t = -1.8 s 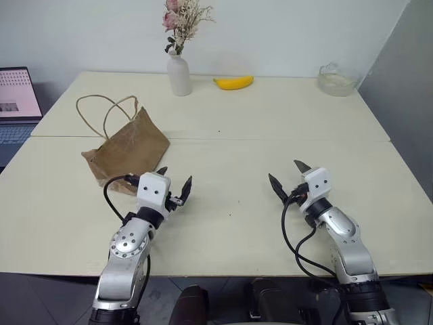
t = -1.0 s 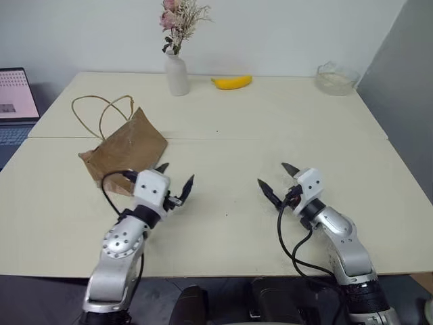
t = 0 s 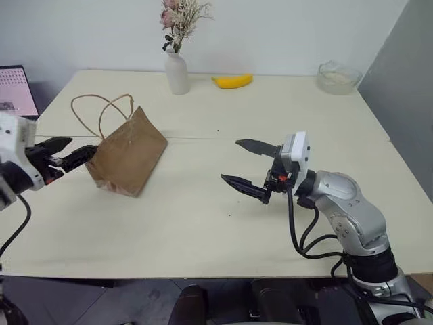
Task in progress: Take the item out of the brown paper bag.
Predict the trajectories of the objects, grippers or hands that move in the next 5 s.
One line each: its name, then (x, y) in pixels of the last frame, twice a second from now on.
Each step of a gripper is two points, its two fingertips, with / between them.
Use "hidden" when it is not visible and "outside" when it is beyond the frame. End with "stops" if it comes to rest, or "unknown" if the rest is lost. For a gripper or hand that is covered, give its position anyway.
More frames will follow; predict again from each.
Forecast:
brown paper bag: (125, 150) (126, 150) (126, 150) (125, 149) (146, 130) (174, 116) (209, 123) (231, 135) (231, 143) (225, 147) (225, 148)
left gripper: (72, 139)/(98, 147) (86, 123)/(109, 133) (90, 104)/(110, 114) (101, 101)/(106, 105) (133, 75)/(134, 78) (173, 55)/(175, 58) (217, 64)/(218, 67) (240, 82)/(240, 85) (242, 95)/(242, 99) (234, 103)/(234, 107) (219, 91)/(227, 114)
right gripper: (235, 142)/(221, 175) (228, 139)/(214, 176) (226, 137)/(211, 174) (227, 142)/(212, 178) (242, 150)/(226, 183) (262, 158)/(244, 188) (272, 164)/(251, 191) (275, 167)/(252, 193) (274, 169)/(251, 194) (271, 170)/(249, 196) (268, 171)/(246, 197)

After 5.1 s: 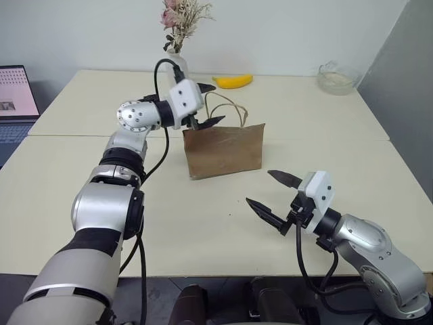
brown paper bag: (225, 148) (223, 148) (225, 149) (223, 152) (221, 151) (221, 151) (220, 150) (219, 148) (219, 150) (222, 174) (227, 190)
left gripper: (216, 87)/(226, 116) (174, 126)/(187, 148) (196, 166)/(206, 183) (192, 162)/(204, 179) (182, 165)/(196, 185) (172, 175)/(188, 197) (172, 178)/(189, 201) (171, 182)/(190, 205) (169, 191)/(187, 216) (164, 222)/(180, 250) (171, 212)/(180, 251)
right gripper: (267, 171)/(246, 198) (266, 171)/(245, 197) (264, 167)/(244, 194) (264, 166)/(244, 194) (260, 167)/(241, 192) (246, 166)/(230, 185) (244, 147)/(233, 161) (241, 128)/(236, 136) (241, 126)/(239, 130) (242, 164)/(240, 168) (250, 194)/(253, 220)

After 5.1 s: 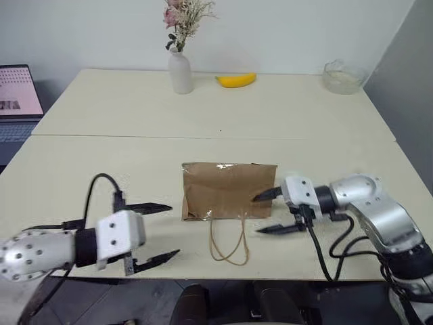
brown paper bag: (229, 193) (229, 193) (229, 193) (229, 188) (229, 183) (229, 169) (227, 165) (232, 171) (229, 171) (231, 168) (228, 168)
left gripper: (173, 208)/(181, 250) (198, 217)/(201, 246) (223, 227)/(221, 242) (232, 201)/(231, 204) (232, 186)/(230, 190) (223, 143)/(224, 146) (209, 97)/(210, 101) (231, 131)/(231, 134) (227, 139)/(228, 142) (222, 124)/(224, 126) (221, 108)/(223, 112)
right gripper: (252, 200)/(256, 231) (259, 215)/(261, 248) (265, 229)/(266, 264) (249, 235)/(248, 270) (214, 228)/(205, 255) (218, 229)/(216, 233) (218, 230)/(216, 234) (239, 218)/(228, 240) (238, 205)/(229, 230) (219, 168)/(208, 184) (214, 163)/(208, 183)

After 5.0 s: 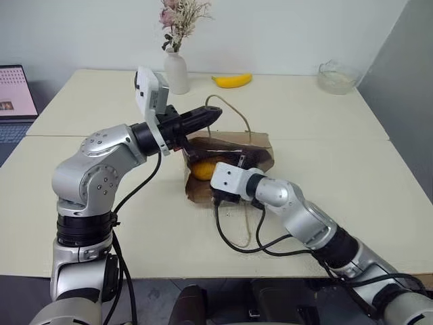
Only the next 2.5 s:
brown paper bag: (228, 168) (229, 170) (229, 165) (227, 160) (224, 158) (221, 156)
yellow mango: (212, 169) (212, 171) (217, 174) (254, 173) (287, 170) (319, 167)
left gripper: (221, 108)/(223, 112) (221, 112)/(223, 114) (216, 112)/(216, 115) (211, 114)/(214, 119) (205, 113)/(212, 121) (199, 112)/(209, 123)
right gripper: (214, 163)/(208, 183) (211, 163)/(206, 181) (221, 166)/(216, 187) (250, 162)/(241, 186) (269, 156)/(256, 183) (288, 151)/(271, 181)

